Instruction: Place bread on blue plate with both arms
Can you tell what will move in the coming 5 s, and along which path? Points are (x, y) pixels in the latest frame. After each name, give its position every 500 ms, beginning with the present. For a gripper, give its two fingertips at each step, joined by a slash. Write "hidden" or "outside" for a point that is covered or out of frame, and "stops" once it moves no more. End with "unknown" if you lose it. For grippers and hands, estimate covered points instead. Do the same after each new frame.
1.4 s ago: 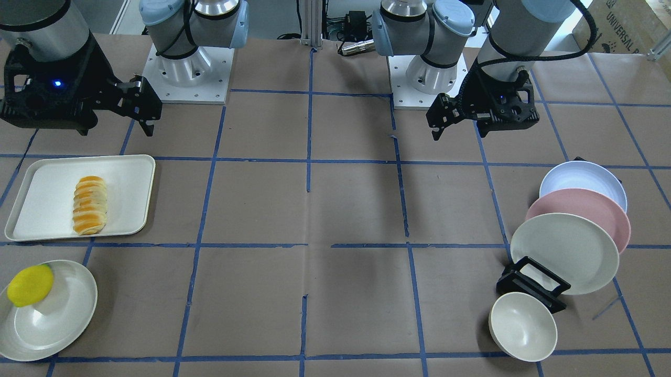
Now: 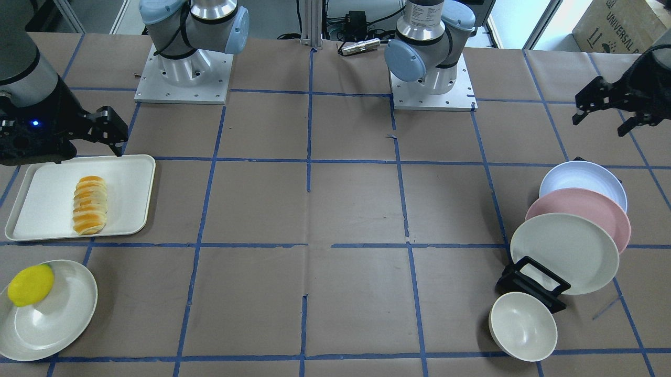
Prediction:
striped bread roll: (90, 205) (90, 205) (90, 205) (90, 205) (90, 205) (89, 205) (82, 207) (67, 204) (54, 191) (70, 166) (127, 160)
blue plate: (583, 195) (583, 195) (583, 195) (583, 195) (583, 195) (583, 195) (583, 195) (584, 189) (584, 170) (578, 137) (507, 158)
robot's left gripper: (617, 134)/(576, 123) (663, 147)/(626, 134) (659, 194)/(627, 177) (650, 204)/(620, 186) (636, 211)/(609, 194) (629, 216)/(603, 199) (617, 216)/(602, 206) (618, 210)/(614, 208) (629, 184)/(627, 182) (626, 145)/(624, 144) (552, 170)/(550, 169)
robot's right gripper: (119, 153)/(63, 159) (90, 162)/(43, 168) (98, 170)/(56, 173) (98, 182)/(59, 183) (106, 190)/(70, 192) (103, 198)/(69, 199) (91, 199)/(80, 199) (73, 192)/(68, 193) (41, 176)/(35, 177) (63, 146)/(57, 146) (131, 139)/(125, 138)

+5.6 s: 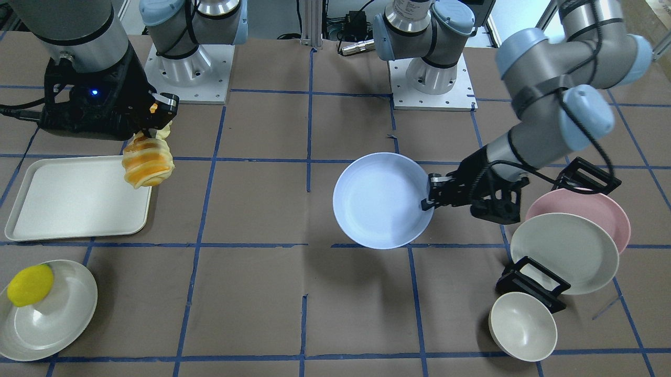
striped bread roll: (148, 158) (152, 167) (156, 175) (218, 191) (287, 210) (292, 237) (297, 264) (297, 265) (295, 257) (293, 248) (291, 245)
blue plate: (384, 200) (343, 218) (302, 236) stops
robot's left gripper: (427, 207)/(424, 206) (351, 216)/(349, 216) (355, 223)/(334, 223) (439, 227)/(401, 218) (492, 181)/(449, 174) (485, 137)/(440, 135) (476, 127)/(432, 129) stops
robot's right gripper: (152, 137)/(147, 137) (152, 142)/(147, 142) (161, 152)/(156, 152) (234, 167)/(229, 166) (284, 184)/(280, 184) (289, 212)/(285, 212) (294, 241)/(291, 241) (300, 253)/(296, 252) (296, 241)/(292, 241) (308, 232)/(286, 232) (296, 233)/(254, 232)

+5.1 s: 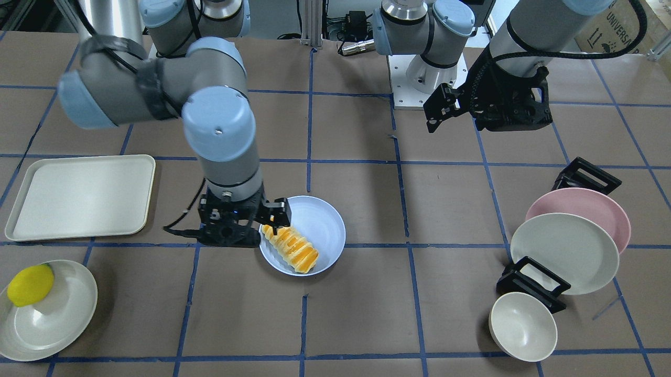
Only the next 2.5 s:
robot's right gripper: (273, 230)/(228, 228) (152, 214)/(95, 201) (123, 191)/(63, 179) (152, 141)/(96, 131) (160, 126)/(106, 117) (158, 129)/(103, 120)

